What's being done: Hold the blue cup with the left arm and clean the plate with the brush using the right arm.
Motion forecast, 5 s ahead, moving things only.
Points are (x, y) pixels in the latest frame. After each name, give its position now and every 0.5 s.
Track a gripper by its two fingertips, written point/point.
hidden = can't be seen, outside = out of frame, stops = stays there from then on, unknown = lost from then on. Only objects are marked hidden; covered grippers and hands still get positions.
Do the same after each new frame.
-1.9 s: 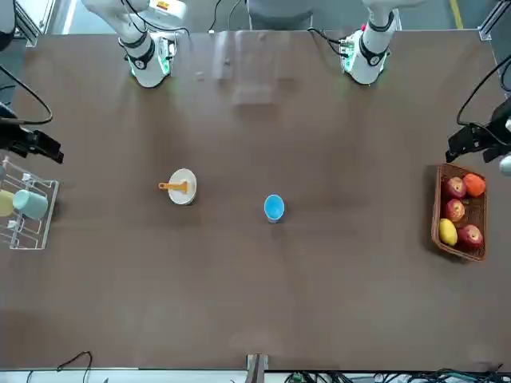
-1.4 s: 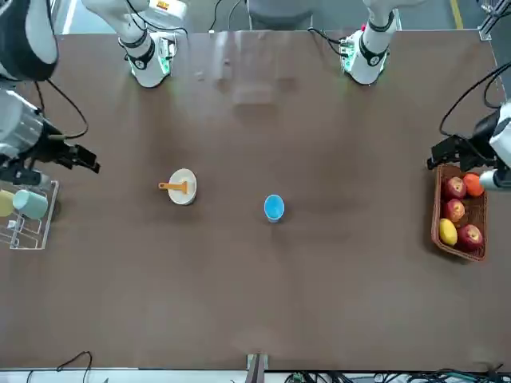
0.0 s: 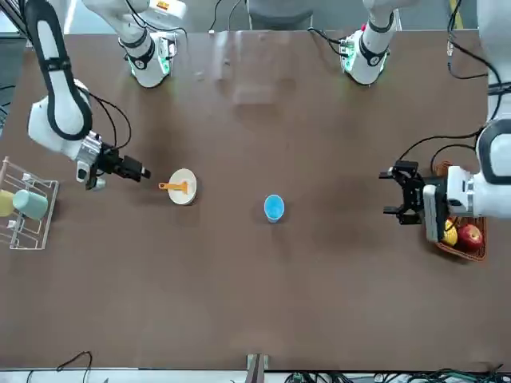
left gripper: (148, 178)/(150, 172) (157, 183)/(159, 174) (164, 187)/(167, 176) (165, 188)/(169, 177) (165, 189)/(169, 178) stops
right gripper: (379, 176)/(383, 211) (357, 185)/(357, 220) (333, 193)/(330, 227) (310, 195)/(307, 227) (294, 194)/(291, 225) (283, 194)/(281, 224) (277, 194)/(275, 225) (274, 194)/(272, 225) (272, 194)/(269, 225) (270, 195)/(267, 225) (269, 199)/(267, 222)

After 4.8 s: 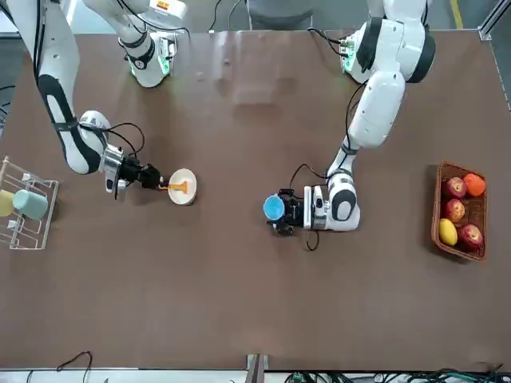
orange brush with white bristles: (177, 187) (177, 187) (177, 188) (177, 188) (176, 189) (177, 188) (182, 185) (194, 181) (206, 177) (214, 176) (206, 174)
left gripper: (165, 190)/(168, 180) (165, 189)/(168, 183) (165, 188)/(168, 184) (165, 188)/(168, 184) (164, 189)/(167, 184) (164, 188)/(167, 183) (169, 184)/(172, 180) (179, 179)/(181, 174) (191, 174)/(194, 169) (201, 172)/(204, 167) (195, 172)/(198, 167)

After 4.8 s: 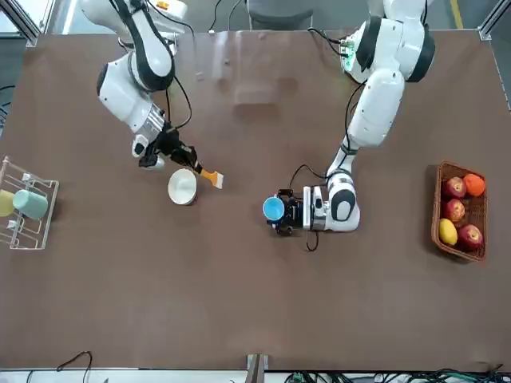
orange brush with white bristles: (211, 177) (199, 170) (212, 167) (235, 161) (254, 165) (267, 176) (270, 185) (270, 196) (269, 204) stops
left gripper: (199, 173)/(202, 168) (189, 169)/(192, 164) (203, 165)/(206, 160) (226, 158)/(230, 154) (247, 162)/(250, 158) (260, 172)/(263, 169) (263, 181)/(266, 178) (263, 191)/(267, 188) (263, 200)/(266, 198) (266, 199)/(269, 197) (267, 199)/(271, 197)

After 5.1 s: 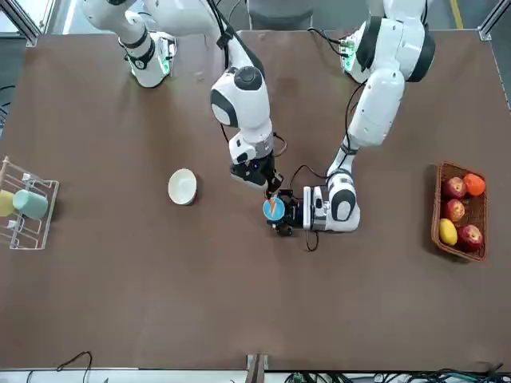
orange brush with white bristles: (272, 204) (271, 205) (271, 206) (271, 206) (272, 208) (272, 210) (268, 214) (268, 213) (272, 209) stops
left gripper: (267, 199)/(271, 197) (267, 200)/(270, 198) (267, 201)/(270, 199) (268, 202)/(271, 200) (268, 204)/(271, 202) (268, 209)/(271, 207) (264, 215)/(267, 212) (265, 214)/(268, 211) (269, 209)/(272, 206) stops

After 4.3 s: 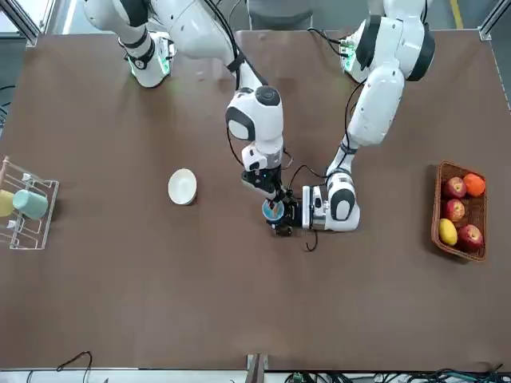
orange brush with white bristles: (274, 208) (273, 209) (271, 210) (270, 211) (268, 209) (266, 206) (257, 203) (240, 199) (224, 200) (207, 201) (191, 202)
left gripper: (271, 207)/(274, 204) (269, 209)/(273, 206) (267, 210)/(271, 208) (266, 212)/(270, 210) (264, 210)/(268, 207) (262, 207)/(266, 205) (253, 207)/(257, 204) (238, 206)/(242, 203) (219, 208)/(223, 205) (201, 210)/(205, 206) (183, 211)/(187, 206)

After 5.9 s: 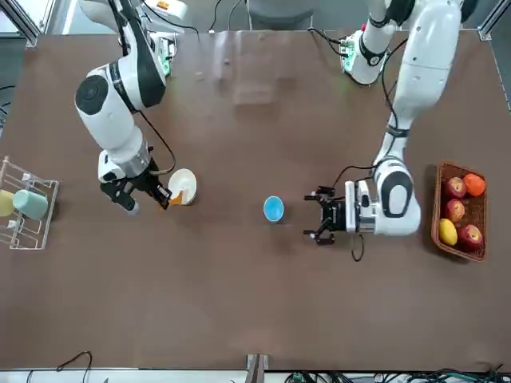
orange brush with white bristles: (174, 200) (169, 198) (170, 196) (169, 197) (167, 198) (168, 196) (170, 195) (170, 194) (171, 191) (172, 188) (172, 184)
left gripper: (164, 209)/(168, 203) (158, 206)/(161, 200) (158, 202)/(161, 196) (158, 200)/(161, 195) (156, 200)/(159, 195) (156, 199)/(159, 194) (158, 197)/(162, 193) (159, 196)/(162, 192) (160, 193)/(163, 189) (161, 190)/(164, 186) (162, 188)/(166, 183)
right gripper: (304, 198)/(303, 232) (332, 188)/(332, 225) (347, 181)/(350, 218) (369, 193)/(383, 223) (388, 190)/(408, 214) (400, 187)/(419, 200) (406, 184)/(417, 186) (412, 177)/(414, 174) (423, 167)/(425, 164) (427, 161)/(429, 163) (430, 160)/(431, 165)

